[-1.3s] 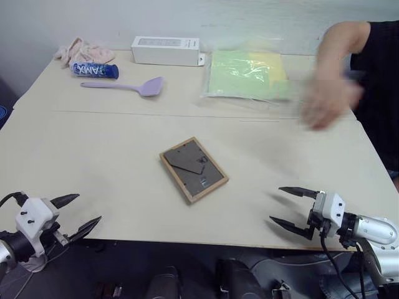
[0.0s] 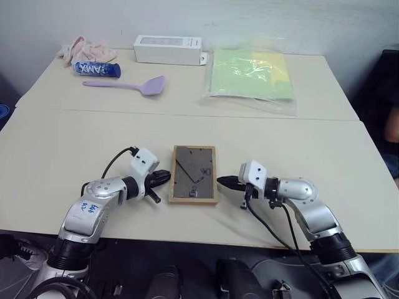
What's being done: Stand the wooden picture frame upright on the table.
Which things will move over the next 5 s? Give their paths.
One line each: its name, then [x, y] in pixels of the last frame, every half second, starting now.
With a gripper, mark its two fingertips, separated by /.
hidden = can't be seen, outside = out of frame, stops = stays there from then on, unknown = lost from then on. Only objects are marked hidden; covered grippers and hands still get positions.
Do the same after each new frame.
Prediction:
wooden picture frame: [194, 174] [195, 174] [196, 174] [199, 173] [199, 163] [200, 155] [203, 156] [199, 154] [195, 152] [191, 170] [194, 174]
left gripper: [170, 173]/[171, 176] [172, 184]/[174, 184] [177, 191]/[181, 187] [182, 187]/[186, 184] [181, 178]/[186, 177] [179, 170]/[185, 174] [180, 172]/[186, 176] [178, 170]/[183, 172] [176, 168]/[180, 168] [172, 182]/[176, 179] [175, 184]/[179, 177]
right gripper: [217, 179]/[217, 181] [218, 185]/[218, 188] [220, 190]/[220, 192] [224, 189]/[224, 191] [222, 169]/[220, 179] [205, 149]/[200, 168] [199, 147]/[200, 164] [213, 148]/[211, 169] [227, 150]/[222, 174] [234, 148]/[229, 179] [218, 157]/[218, 178]

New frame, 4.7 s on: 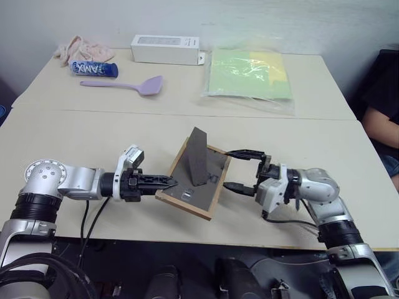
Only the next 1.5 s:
wooden picture frame: [194, 177] [194, 172] [208, 154] [222, 137]
left gripper: [174, 188]/[178, 183] [176, 181]/[180, 173] [163, 168]/[170, 175] [150, 155]/[160, 177]
right gripper: [225, 153]/[223, 184] [214, 160]/[216, 173] [220, 156]/[219, 165] [227, 153]/[222, 157]

